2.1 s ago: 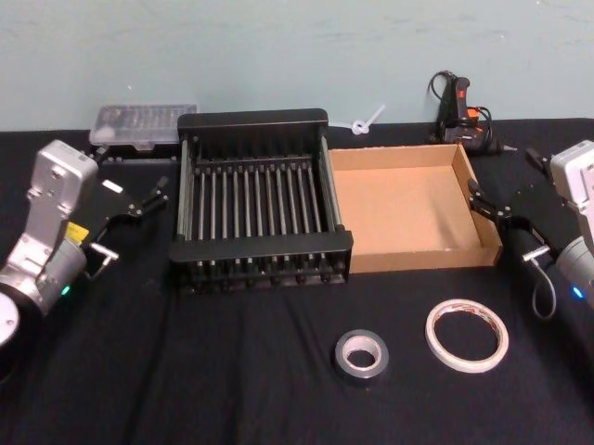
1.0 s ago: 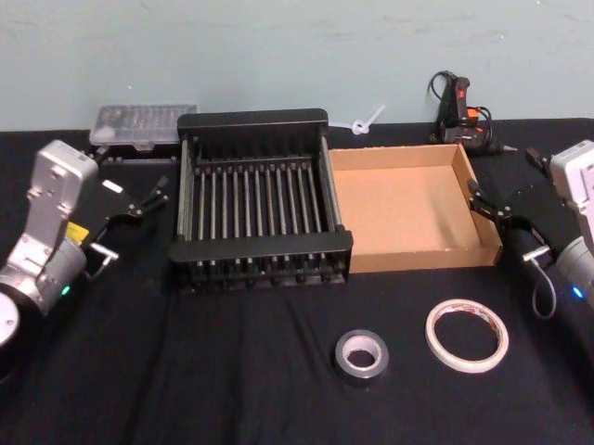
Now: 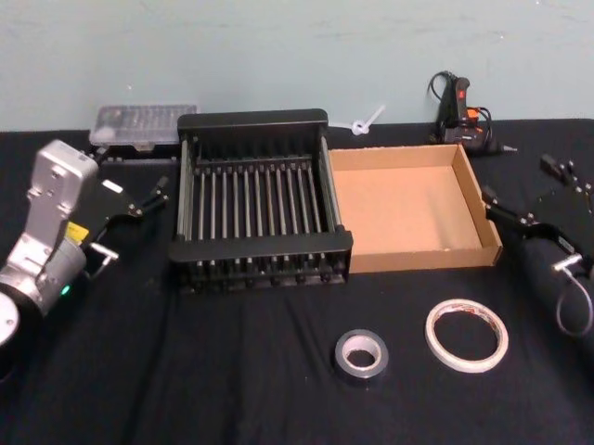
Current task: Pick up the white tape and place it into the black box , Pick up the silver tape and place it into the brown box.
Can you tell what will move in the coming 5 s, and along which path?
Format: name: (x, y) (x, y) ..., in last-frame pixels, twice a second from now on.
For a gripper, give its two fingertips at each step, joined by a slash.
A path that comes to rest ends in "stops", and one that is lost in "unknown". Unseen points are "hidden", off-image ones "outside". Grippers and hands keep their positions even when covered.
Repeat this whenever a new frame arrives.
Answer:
robot's right gripper: (485, 189)/(540, 162) (479, 251)/(530, 222) (475, 297)/(521, 267) (467, 315)/(513, 286) (464, 318)/(508, 290) (458, 321)/(502, 293) (458, 322)/(501, 294) (460, 320)/(498, 295) (471, 313)/(489, 301) (480, 310)/(485, 306) (480, 308)/(485, 304)

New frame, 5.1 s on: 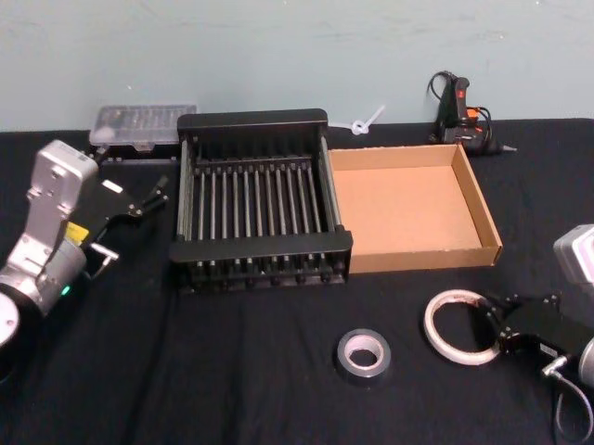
white tape roll: (464, 327) (451, 254) (412, 202) (357, 170) (307, 171) (294, 197) (281, 219) stops
robot's right gripper: (481, 301)/(487, 298) (478, 229)/(483, 226) (438, 161)/(444, 157) (372, 145)/(378, 141) (324, 136)/(329, 132) (325, 137)/(330, 132) (313, 144)/(338, 123) (305, 152)/(348, 117) (327, 156)/(371, 120) (364, 208)/(408, 169) (372, 294)/(410, 253)

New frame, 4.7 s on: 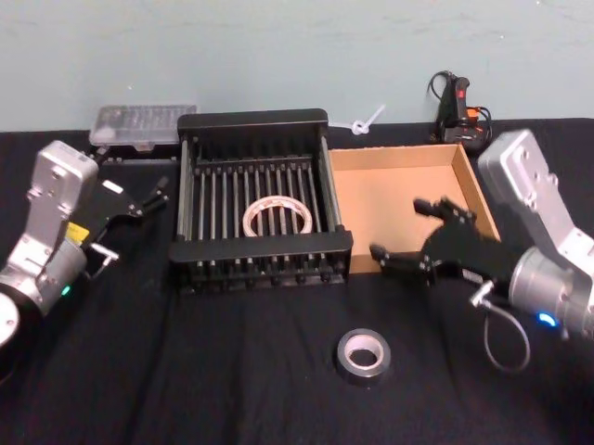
silver tape roll: (363, 356) (363, 356) (363, 356) (363, 356) (363, 356) (363, 356) (363, 356) (366, 355) (369, 354) (373, 347) (384, 310)
robot's right gripper: (371, 247)/(413, 208) (369, 320)/(405, 277) (365, 345)/(399, 302) (359, 351)/(393, 309) (356, 349)/(390, 308) (355, 349)/(389, 309) (357, 347)/(388, 310) (364, 338)/(381, 318) (372, 332)/(377, 325) (373, 330)/(379, 324) (390, 275)/(397, 269)

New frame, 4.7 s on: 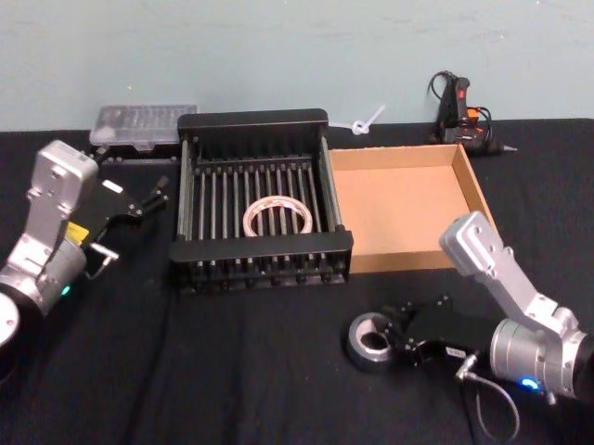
silver tape roll: (374, 342) (390, 288) (406, 234) (419, 190) (420, 193) (420, 214) stops
robot's right gripper: (376, 318)/(382, 312) (400, 246)/(407, 241) (421, 189)/(428, 185) (426, 170)/(433, 166) (427, 170)/(434, 166) (416, 174)/(439, 161) (406, 180)/(450, 156) (406, 181)/(451, 156) (434, 154)/(487, 122) (421, 194)/(472, 161) (420, 196)/(471, 165)

